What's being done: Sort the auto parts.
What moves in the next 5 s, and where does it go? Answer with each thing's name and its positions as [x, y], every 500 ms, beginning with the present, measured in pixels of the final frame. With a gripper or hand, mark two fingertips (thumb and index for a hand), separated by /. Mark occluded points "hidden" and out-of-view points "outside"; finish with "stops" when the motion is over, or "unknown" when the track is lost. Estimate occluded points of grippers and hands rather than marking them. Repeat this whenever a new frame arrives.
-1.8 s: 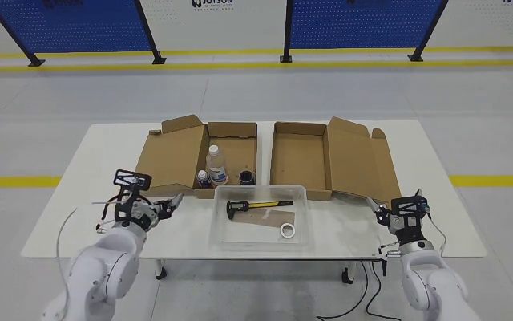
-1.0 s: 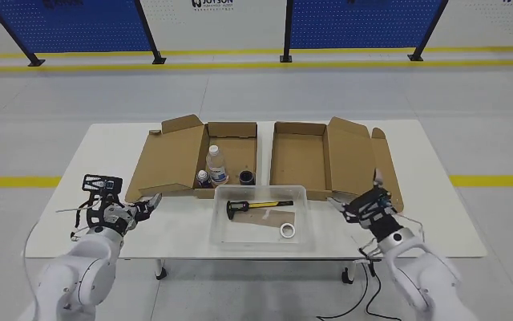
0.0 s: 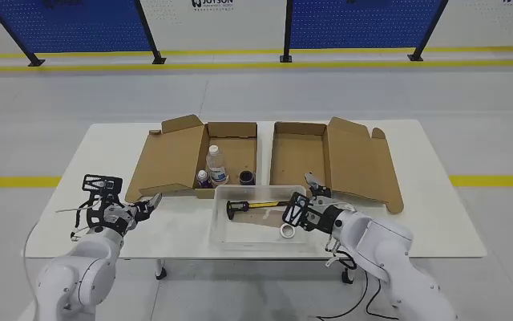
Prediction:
white tape roll: [288, 230] [288, 230] [288, 230] [288, 230] [288, 230] [288, 230] [288, 230] [288, 230] [287, 230] [282, 229] [269, 224]
white VR controller: hidden hidden hidden hidden hidden [511, 215] [508, 217] [504, 219] [502, 221] [504, 219] [511, 212]
human hand: outside outside outside outside outside [511, 224]/[502, 206] [510, 226]/[498, 208] [508, 228]/[492, 210] [506, 230]/[488, 212] [508, 228]/[493, 210] [511, 221]/[505, 204]
robot's right gripper: [288, 215]/[314, 171] [284, 217]/[307, 170] [276, 224]/[297, 183] [281, 224]/[298, 184] [282, 233]/[297, 191] [284, 228]/[295, 200] [285, 230]/[293, 212] [286, 229]/[293, 213] [286, 229]/[291, 219] [286, 224]/[287, 223] [272, 216]/[273, 215]

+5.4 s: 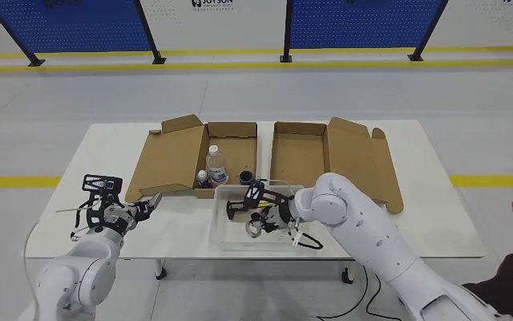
white tape roll: [253, 229] [284, 194] [314, 168] [331, 175] [322, 181] [319, 182] hidden hidden hidden [318, 181] [318, 181]
white VR controller: hidden hidden [503, 155] [476, 161] [469, 167] [494, 161] hidden [508, 218] [499, 232] [493, 241] [490, 243]
human hand: outside outside [499, 168]/[507, 146] [468, 165]/[484, 146] [462, 171]/[472, 152] [490, 169]/[500, 148] outside [509, 227]/[498, 214] [503, 241]/[483, 226] [498, 250]/[473, 234] [495, 252]/[471, 236]
robot's right gripper: [255, 222]/[256, 221] [262, 201]/[263, 200] [328, 162]/[329, 162] [339, 171]/[340, 171] [327, 173]/[332, 170] [318, 168]/[329, 161] [281, 184]/[291, 168] [267, 212]/[272, 190] [261, 214]/[265, 192] [263, 216]/[267, 194] [263, 224]/[268, 191]

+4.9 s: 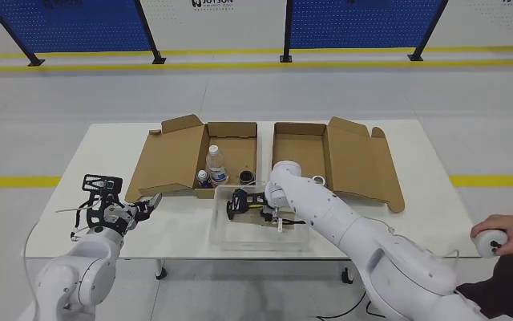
white VR controller: [491, 243] [488, 243] [486, 243] [484, 243] [483, 243] [489, 243] [494, 243] [490, 244] [491, 241] [496, 235] [500, 238]
human hand: [495, 252]/[471, 236] [493, 253]/[469, 237] [491, 253]/[467, 236] [488, 252]/[465, 235] [487, 251]/[463, 235] [494, 252]/[469, 236] [499, 252]/[475, 236] [494, 253]/[471, 237] [494, 250]/[472, 233] [499, 244]/[478, 226] [504, 247]/[482, 230]
robot's right gripper: [263, 223]/[268, 192] [262, 225]/[266, 194] [261, 227]/[266, 198] [261, 227]/[266, 199] [264, 232]/[270, 198] [262, 234]/[266, 207] [262, 230]/[266, 210] [264, 227]/[268, 209] [268, 224]/[270, 216] [273, 220]/[274, 217] [273, 225]/[276, 213]

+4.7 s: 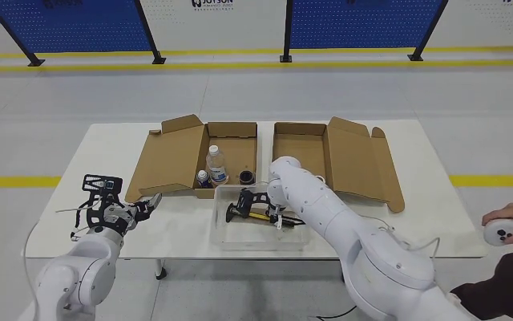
white VR controller: [500, 232] [499, 243] [496, 256] [487, 264] [481, 267] [477, 268] [474, 268] [474, 267] [482, 261] [496, 258] [507, 256]
human hand: [504, 241]/[483, 224] [504, 252]/[481, 235] [501, 266]/[477, 247] [490, 275]/[467, 255] [485, 278]/[462, 257] [481, 278]/[458, 258] [477, 278]/[456, 258] [475, 277]/[455, 258] [485, 272]/[465, 253] [500, 269]/[478, 250] [511, 266]/[492, 246]
robot's right gripper: [274, 219]/[275, 216] [269, 223]/[273, 206] [251, 217]/[256, 198] [247, 220]/[254, 201] [245, 221]/[252, 202] [246, 221]/[252, 203] [246, 221]/[253, 204] [249, 218]/[252, 209] [252, 213]/[253, 211] [249, 212]/[249, 209] [244, 210]/[245, 207]

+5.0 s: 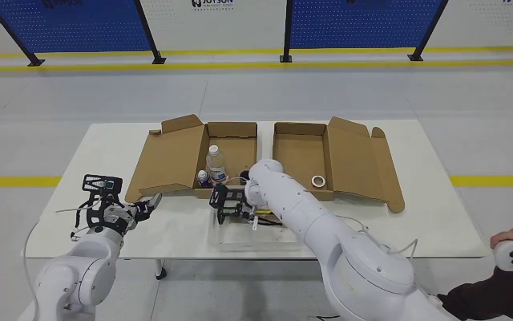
black and yellow caliper: [248, 213] [241, 211] [236, 209] [241, 205] [247, 200] [260, 169] [302, 161] [314, 159] [316, 156] [319, 154] [315, 156]
white VR controller: [507, 256] hidden hidden hidden hidden hidden [494, 156] [478, 157] [459, 158] [439, 159] hidden
human hand: [511, 266]/[491, 246] [511, 259]/[507, 240] outside outside outside outside [487, 157]/[507, 144] [471, 157]/[490, 145] [451, 156]/[469, 145] [431, 156]/[448, 146] outside
robot's right gripper: [244, 210]/[245, 207] [238, 208]/[239, 205] [232, 205]/[233, 203] [236, 203]/[238, 200] [245, 200]/[246, 197] [254, 164]/[256, 162] [302, 151]/[305, 150] [322, 153]/[325, 152] [325, 146]/[327, 146] [320, 145]/[323, 145] [310, 145]/[327, 149]

